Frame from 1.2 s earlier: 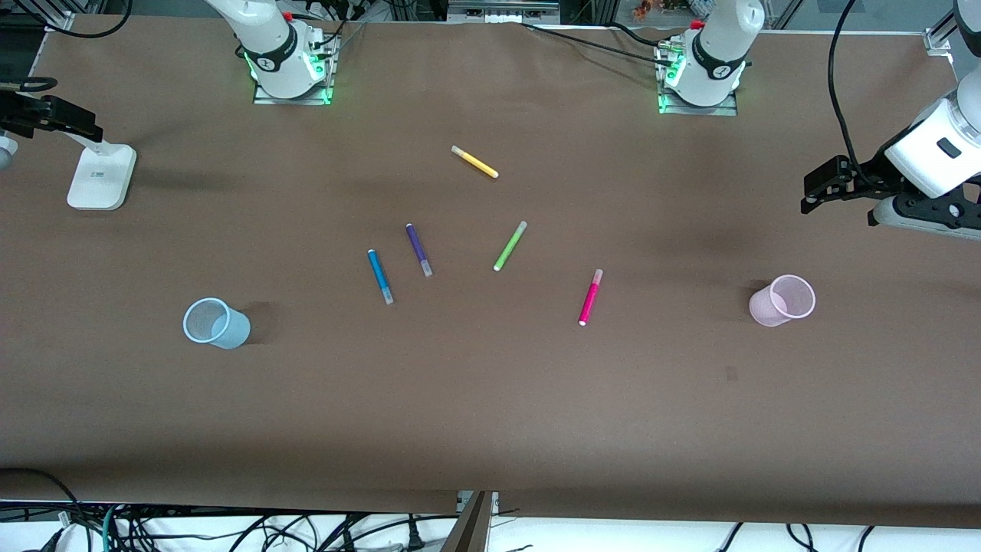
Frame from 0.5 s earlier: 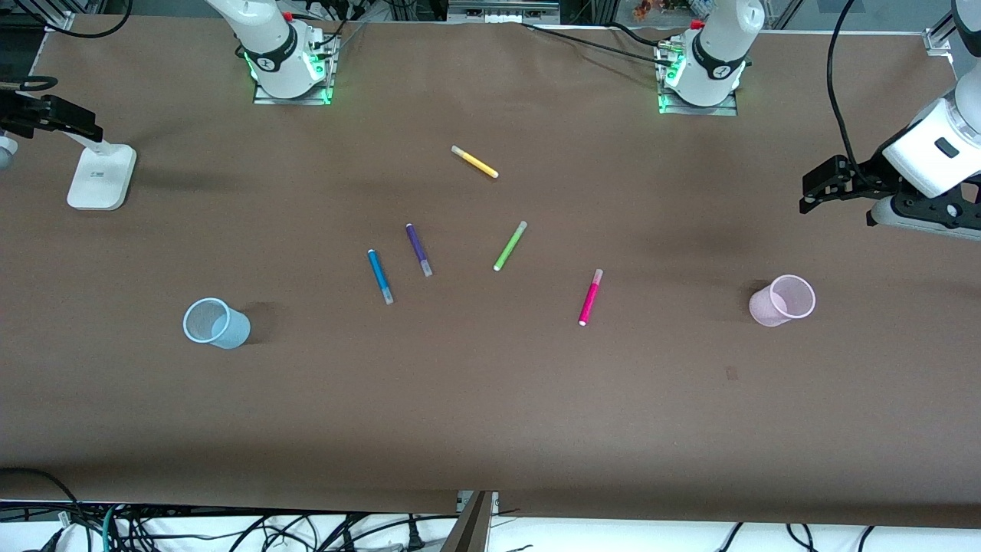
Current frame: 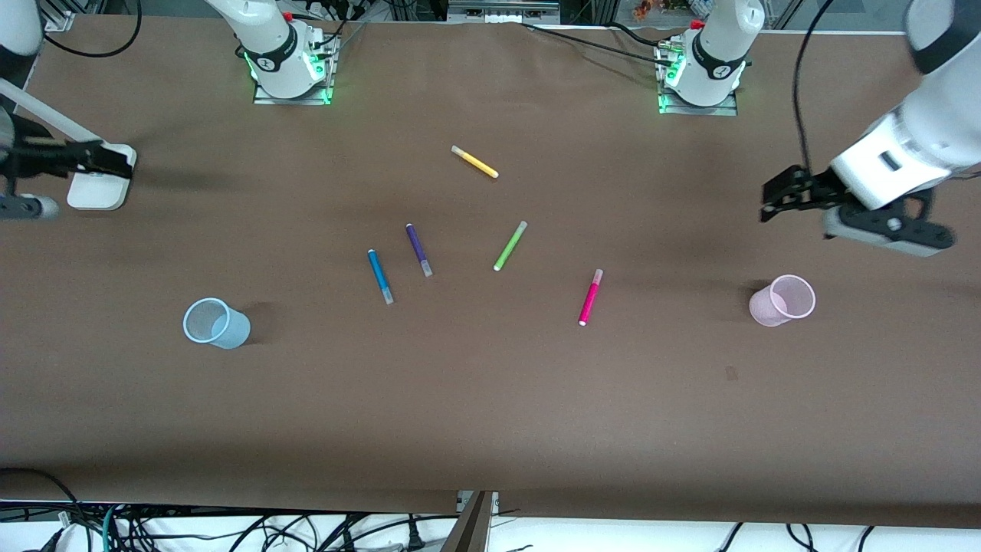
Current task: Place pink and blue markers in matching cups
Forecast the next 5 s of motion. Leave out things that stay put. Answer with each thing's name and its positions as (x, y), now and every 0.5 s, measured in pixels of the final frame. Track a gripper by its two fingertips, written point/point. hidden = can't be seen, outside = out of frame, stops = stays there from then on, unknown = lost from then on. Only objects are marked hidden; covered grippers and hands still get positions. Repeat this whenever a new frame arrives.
blue marker: (380, 276) (380, 276) (380, 276) (380, 276) (380, 276) (380, 276) (382, 277) (382, 278) (364, 282) (288, 296) (230, 306)
pink marker: (590, 297) (590, 297) (590, 297) (590, 297) (590, 297) (590, 297) (593, 297) (647, 289) (720, 280) (771, 279) hidden
robot's left gripper: (765, 217)/(823, 232) (674, 275)/(723, 292) (603, 281)/(644, 294) (586, 278)/(625, 291) (579, 278)/(617, 291) (580, 273)/(613, 284) (593, 279)/(601, 282) (635, 268)/(642, 271) (734, 250)/(742, 255) (818, 249)/(825, 256) (848, 249)/(854, 255)
robot's right gripper: (67, 171)/(126, 172) (150, 231)/(203, 225) (230, 270)/(277, 258) (301, 284)/(342, 269) (336, 289)/(376, 275) (352, 296)/(390, 282) (357, 295)/(395, 281) (373, 290)/(387, 285) (363, 295)/(370, 292) (274, 302)/(282, 297) (228, 311)/(233, 305)

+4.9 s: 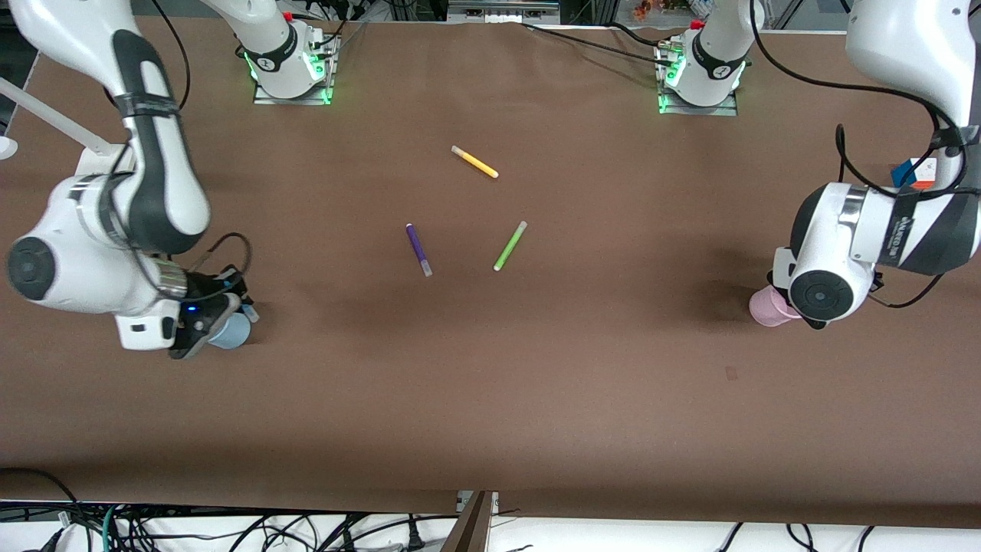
blue marker: (241, 304) (217, 313) (212, 320) stops
robot's left gripper: (849, 248)/(856, 255) (840, 255)/(847, 262) (829, 260)/(844, 277) (813, 257)/(854, 292) (790, 252)/(848, 277) (787, 235)/(852, 250) (774, 226)/(835, 239) (789, 224)/(849, 236) stops
robot's right gripper: (240, 309)/(246, 302) (226, 322)/(230, 315) (225, 331)/(229, 323) (215, 338)/(218, 330) (212, 340)/(215, 331) (189, 351)/(205, 309) (150, 328)/(174, 284) (115, 271)/(158, 242) (105, 197)/(159, 190) (62, 140)/(123, 137) (61, 133)/(121, 133)

